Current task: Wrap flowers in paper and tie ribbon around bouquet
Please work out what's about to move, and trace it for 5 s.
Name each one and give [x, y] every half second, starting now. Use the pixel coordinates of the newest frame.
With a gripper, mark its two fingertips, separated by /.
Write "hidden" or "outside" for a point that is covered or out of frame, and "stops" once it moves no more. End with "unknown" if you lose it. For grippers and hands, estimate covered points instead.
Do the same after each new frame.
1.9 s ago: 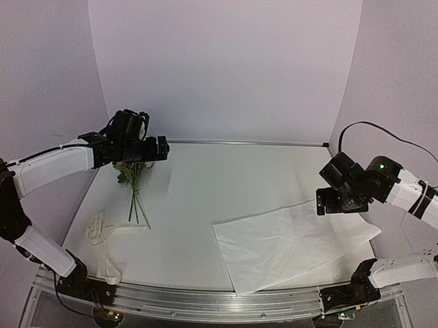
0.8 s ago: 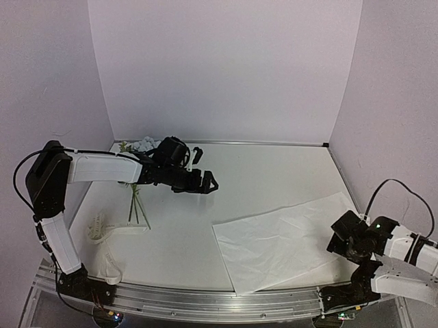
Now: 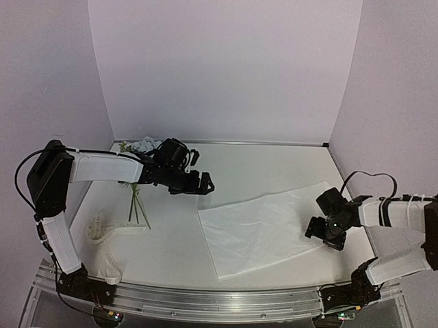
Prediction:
white wrapping paper: [272, 225] [253, 212] [247, 207] [240, 202] [214, 194] [220, 204] [232, 208] [231, 207] [231, 207] [231, 206] [233, 202]
left gripper: [214, 190]/[214, 187] [188, 190]/[192, 188] [180, 196]/[182, 194] [181, 188]/[183, 186] [207, 172]/[208, 169] [228, 211]/[230, 208] [228, 210]/[229, 207] [227, 206]/[229, 203] [227, 206]/[229, 202] [211, 197]/[213, 193] [196, 205]/[209, 196]
right gripper: [307, 236]/[330, 247] [287, 224]/[308, 231] [279, 218]/[299, 224] [270, 209]/[290, 216] [245, 187]/[263, 197] [247, 178]/[266, 192] [230, 169]/[247, 186] [211, 181]/[228, 195] [220, 192]/[227, 197] [227, 193]/[229, 195] [231, 189]/[233, 191]

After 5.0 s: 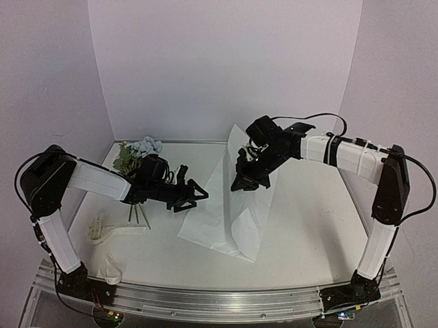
white wrapping paper: [233, 202] [239, 202] [243, 203] [245, 204] [250, 207] [252, 209] [248, 207] [244, 206] [241, 204] stops
left gripper: [196, 205]/[209, 196] [195, 210]/[208, 203] [199, 217]/[208, 212] [199, 224]/[202, 221] [183, 220]/[186, 218] [175, 209]/[178, 207] [171, 196]/[174, 194] [166, 183]/[170, 181] [168, 174]/[171, 171] [206, 183]/[210, 181] [218, 202]/[221, 199]
right gripper: [231, 189]/[233, 191] [257, 196]/[260, 198] [275, 201]/[278, 203] [284, 207]/[288, 210] [300, 228]/[304, 230] [303, 247]/[309, 249] [292, 248]/[304, 248] [280, 248]/[298, 248] [272, 245]/[293, 245] [278, 221]/[297, 225] [275, 209]/[290, 215]

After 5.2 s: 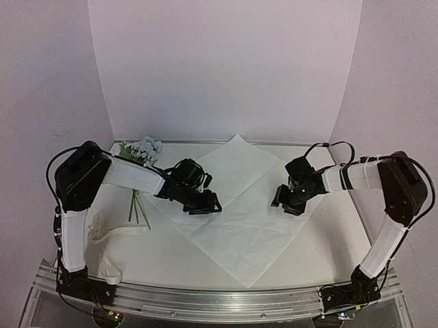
blue flower stem: [141, 168] [141, 168] [141, 168] [141, 168] [145, 162] [159, 144] [172, 126] [195, 127] [226, 145] [248, 161] [252, 170]
white rose with leaves: [131, 172] [131, 172] [131, 172] [131, 172] [136, 167] [150, 151] [164, 136] [187, 138] [219, 155] [240, 168] [242, 172]
orange flower stem: [137, 177] [137, 177] [137, 177] [137, 177] [142, 172] [157, 155] [172, 139] [196, 140] [228, 157] [248, 172] [243, 179]
left gripper: [219, 212]/[222, 210] [211, 218]/[214, 216] [179, 204]/[188, 199] [128, 184]/[148, 177] [127, 186]/[144, 182] [144, 169]/[156, 165] [160, 151]/[167, 149] [186, 152]/[190, 149] [219, 169]/[224, 166] [242, 181]/[247, 177] [238, 184]/[246, 178]
right gripper: [272, 206]/[285, 212] [269, 217]/[281, 221] [269, 214]/[284, 220] [266, 204]/[285, 212] [268, 203]/[287, 211] [271, 207]/[290, 214] [274, 210]/[293, 216] [280, 213]/[300, 219] [289, 217]/[309, 223] [294, 221]/[315, 226] [289, 222]/[309, 225]

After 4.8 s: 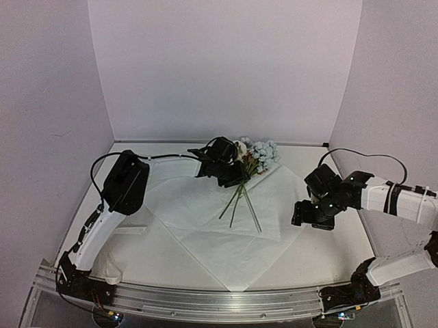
blue flower stem: [252, 170] [252, 170] [252, 170] [252, 170] [252, 170] [252, 168] [247, 161] [238, 152] [228, 144] [225, 146] [233, 162]
white rose with leaves: [242, 172] [240, 172] [240, 172] [240, 172] [240, 172] [240, 171] [242, 168] [247, 161] [253, 155] [256, 153] [256, 158]
left gripper: [242, 184]/[249, 178] [228, 183]/[239, 178] [227, 194]/[235, 190] [226, 206]/[231, 203] [228, 208]/[232, 205] [229, 205]/[232, 202] [227, 199]/[231, 195] [224, 193]/[228, 189] [222, 188]/[225, 184] [225, 190]/[228, 186] [235, 203]/[238, 200]
right gripper: [293, 224]/[313, 228] [281, 217]/[301, 221] [265, 220]/[282, 221] [248, 223]/[262, 223] [248, 223]/[256, 223] [250, 221]/[254, 221] [251, 217]/[255, 217] [253, 211]/[257, 212] [255, 206]/[259, 207] [255, 202]/[259, 203] [251, 201]/[254, 202]

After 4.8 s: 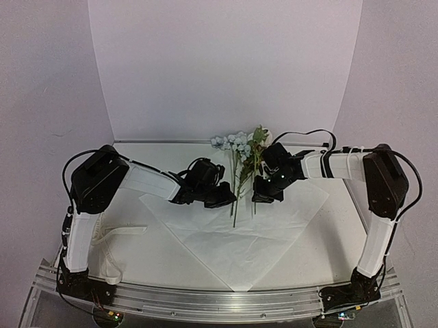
white rose with leaves: [257, 156] [256, 160] [256, 163] stops
left gripper: [233, 202]/[237, 198] [237, 206]/[240, 202] [237, 210]/[241, 206] [239, 211]/[242, 207] [238, 212]/[245, 205] [232, 200]/[241, 194] [216, 233]/[227, 223] [203, 268]/[217, 253] [209, 279]/[223, 263] [220, 276]/[228, 263] [216, 256]/[217, 253]
right gripper: [253, 200]/[256, 202] [248, 202]/[251, 204] [246, 208]/[250, 211] [243, 210]/[247, 213] [244, 212]/[253, 216] [257, 224]/[275, 224] [263, 237]/[277, 243] [265, 248]/[276, 260] [261, 246]/[275, 262] [260, 249]/[276, 266] [258, 260]/[274, 279]

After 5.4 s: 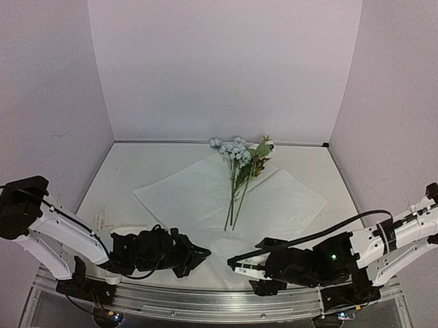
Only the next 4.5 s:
white wrapping paper: [231, 210] [228, 210] [227, 211] [227, 209] [228, 201] [228, 199] stops
left gripper: [209, 255]/[211, 251] [206, 254]/[207, 251] [202, 253]/[204, 249] [183, 249]/[188, 235] [171, 222]/[175, 213] [200, 210]/[203, 206] [204, 218]/[207, 214] [206, 225]/[210, 221] [206, 226]/[209, 223] [207, 220]/[210, 217]
right gripper: [255, 246]/[256, 286] [231, 257]/[237, 287] [222, 267]/[229, 278] [218, 252]/[223, 256] [216, 226]/[221, 229] [215, 205]/[219, 208] [214, 196]/[219, 200] [214, 187]/[220, 193] [218, 183]/[229, 195] [236, 184]/[244, 197]

